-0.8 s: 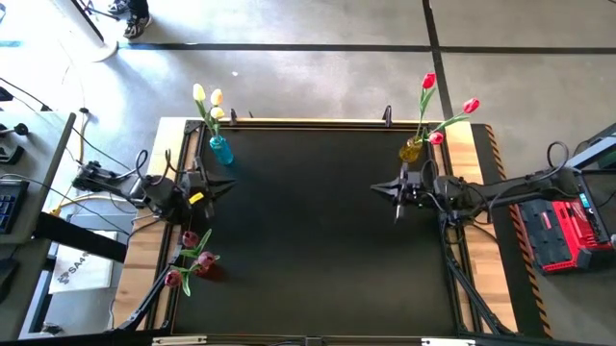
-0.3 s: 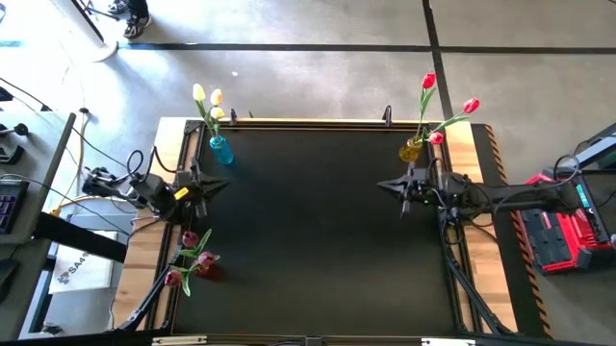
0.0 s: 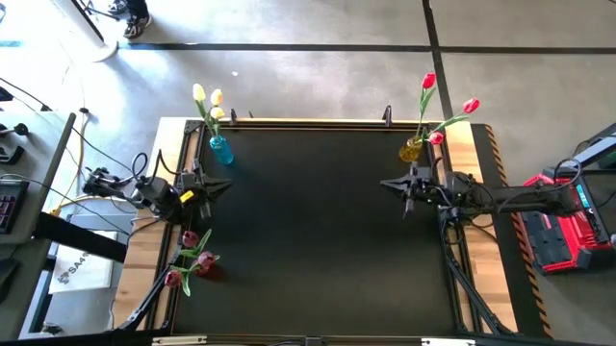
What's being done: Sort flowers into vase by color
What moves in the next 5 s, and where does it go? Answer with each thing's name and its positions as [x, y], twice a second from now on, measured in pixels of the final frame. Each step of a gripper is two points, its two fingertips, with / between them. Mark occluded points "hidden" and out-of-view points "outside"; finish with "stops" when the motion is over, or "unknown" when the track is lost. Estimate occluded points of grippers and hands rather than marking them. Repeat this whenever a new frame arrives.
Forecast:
left gripper: [233, 183]/[233, 182] [236, 185]/[236, 185] [238, 185]/[238, 185] [240, 189]/[240, 188] [242, 193]/[242, 192] stops

